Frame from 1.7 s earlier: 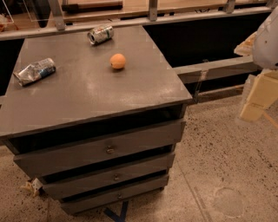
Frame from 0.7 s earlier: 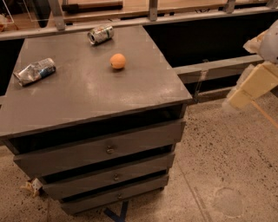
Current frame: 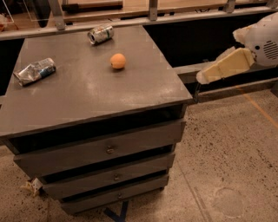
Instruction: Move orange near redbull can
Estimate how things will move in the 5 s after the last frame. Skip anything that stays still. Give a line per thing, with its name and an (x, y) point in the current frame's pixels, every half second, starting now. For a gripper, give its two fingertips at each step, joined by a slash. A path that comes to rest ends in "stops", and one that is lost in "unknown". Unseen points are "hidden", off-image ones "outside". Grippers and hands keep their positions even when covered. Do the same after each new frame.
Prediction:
robot gripper: (199, 78)/(234, 34) (188, 71)/(225, 31) (177, 63)/(216, 28) (156, 68)/(194, 34) (141, 72)/(179, 39) (129, 73)/(168, 43) (121, 76)/(158, 48) (114, 79)/(149, 52) (108, 78)/(142, 52) (103, 76)/(136, 50) (100, 74)/(133, 50)

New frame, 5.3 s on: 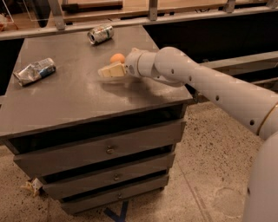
orange: (118, 61) (118, 61) (115, 59) (107, 55) (89, 50) (74, 51) (62, 59) (61, 66) (60, 70) stops
robot gripper: (99, 73)/(132, 49) (104, 67)/(125, 52) (103, 60)/(117, 50) (95, 55)/(107, 46) (77, 51)/(89, 42) (61, 51)/(73, 42) (49, 60)/(61, 49) (48, 68)/(60, 57) (47, 72)/(60, 61) (47, 71)/(60, 61) (45, 71)/(59, 62)

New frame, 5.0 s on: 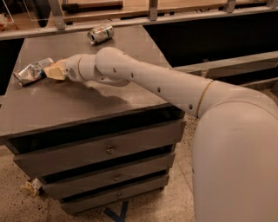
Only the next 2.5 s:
robot gripper: (45, 71)/(59, 62) (41, 75)/(63, 61) (37, 78)/(67, 60) (38, 80)/(73, 57) (50, 76)/(85, 51) (62, 73)/(97, 46)

